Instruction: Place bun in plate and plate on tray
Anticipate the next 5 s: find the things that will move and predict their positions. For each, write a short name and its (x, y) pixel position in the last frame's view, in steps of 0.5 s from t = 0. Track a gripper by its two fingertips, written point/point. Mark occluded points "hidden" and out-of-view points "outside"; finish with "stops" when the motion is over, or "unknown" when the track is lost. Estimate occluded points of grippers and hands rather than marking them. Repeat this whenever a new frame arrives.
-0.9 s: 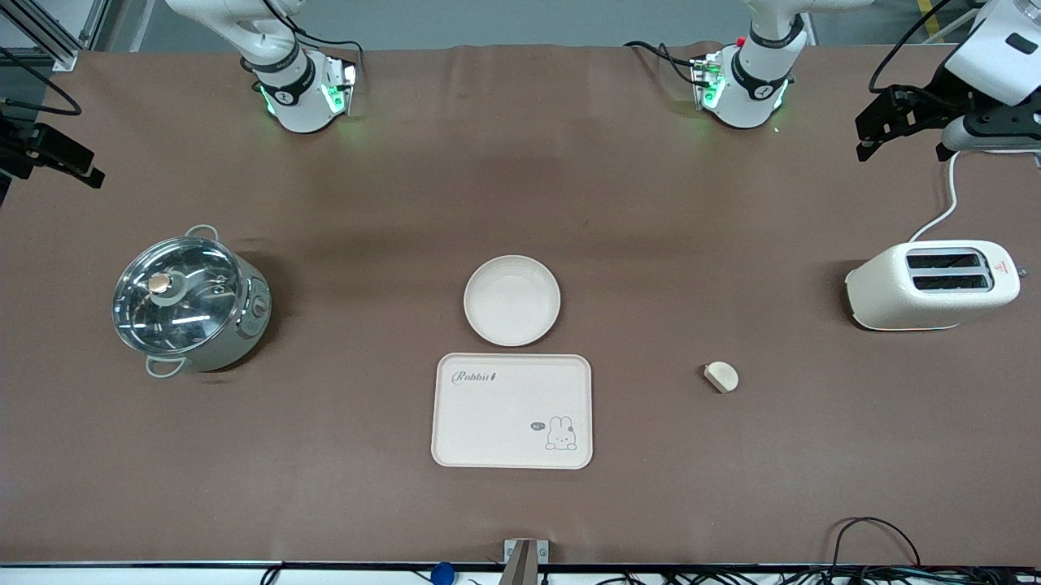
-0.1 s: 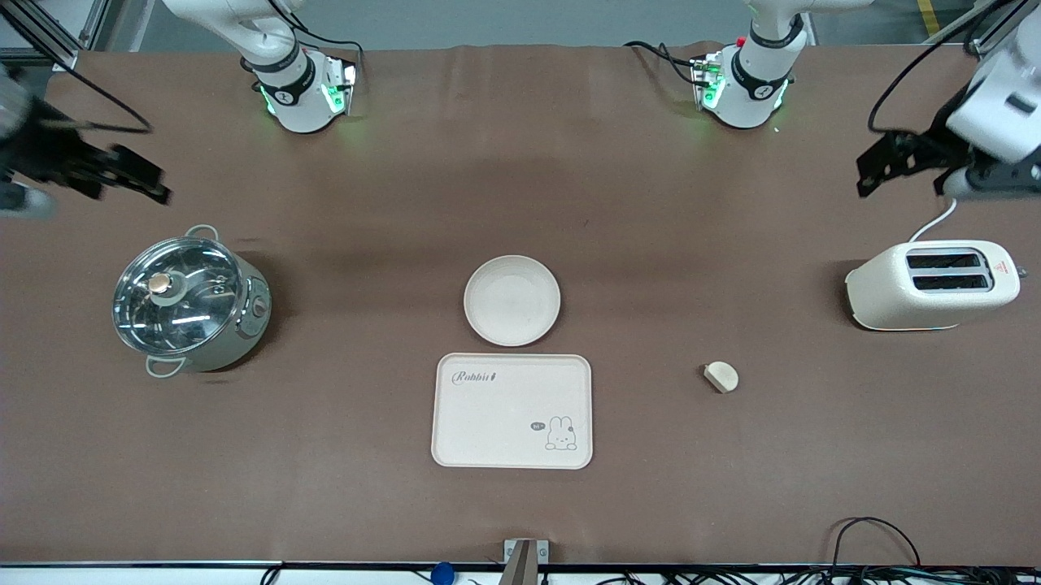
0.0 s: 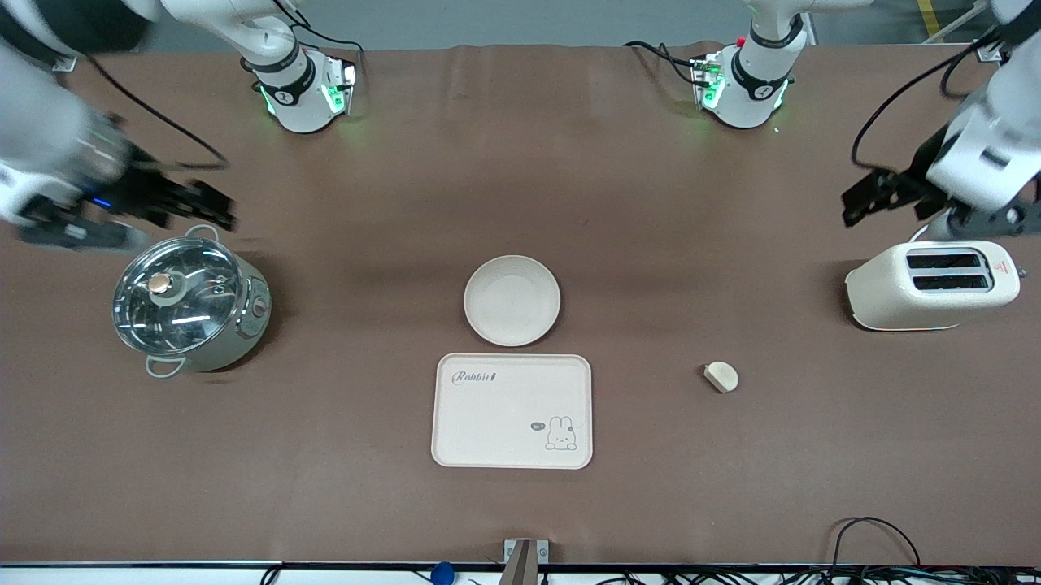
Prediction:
round cream plate: (512, 301) (512, 301) (512, 301) (512, 301) (512, 301) (512, 301) (512, 301) (512, 301) (514, 303) (517, 310) (517, 345)
small white bun: (721, 377) (721, 377) (721, 377) (721, 377) (704, 372) (672, 362) hidden hidden hidden (545, 309) (546, 345)
robot's left gripper: (847, 224)/(912, 217) (763, 324)/(808, 299) (727, 371)/(760, 342) (717, 391)/(745, 363) (709, 384)/(722, 369) (621, 351)/(634, 334) (545, 310)/(557, 293) (530, 307)/(544, 288) (524, 316)/(549, 283) (620, 331)/(659, 298) (755, 304)/(813, 285)
robot's right gripper: (173, 223)/(233, 226) (359, 295)/(410, 296) (416, 298)/(459, 299) (447, 292)/(487, 291) (448, 296)/(487, 295) (453, 298)/(482, 299) (459, 299)/(475, 300) (461, 300)/(473, 300) (467, 300)/(469, 300) (470, 304)/(472, 304) (478, 334)/(479, 334)

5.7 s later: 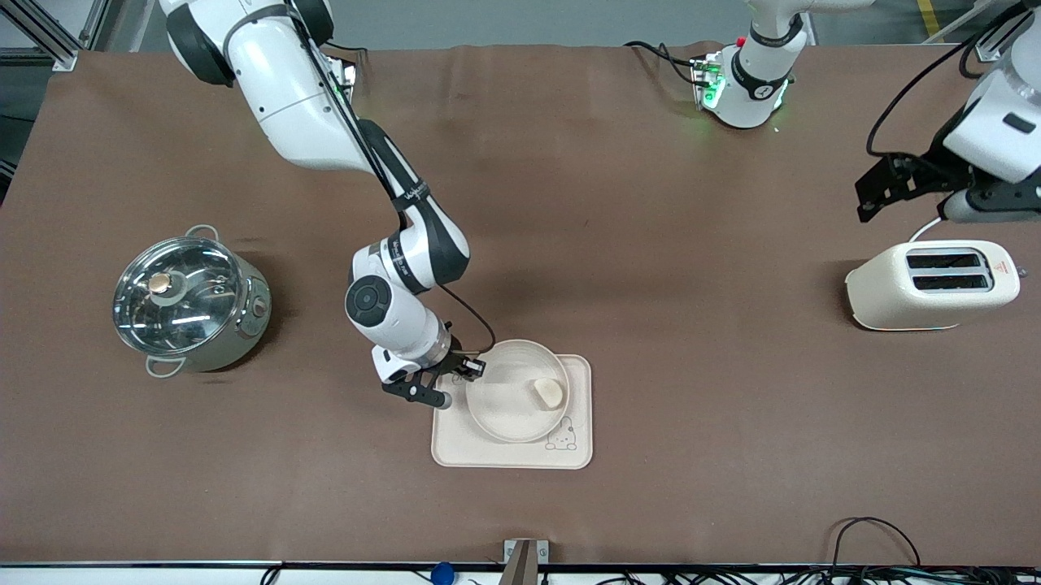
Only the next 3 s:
round cream plate: (517, 390) (514, 402) (509, 409) stops
small white bun: (547, 392) (545, 405) (539, 414) stops
robot's left gripper: (864, 214)/(937, 212) (844, 179)/(917, 179) (838, 179)/(909, 180) (843, 191)/(912, 192) (848, 193)/(918, 194) stops
robot's right gripper: (470, 377)/(472, 377) (469, 388)/(471, 388) (462, 393)/(464, 394) (460, 388)/(480, 394) (442, 393)/(474, 402) (330, 358)/(376, 371) (128, 280)/(186, 291)

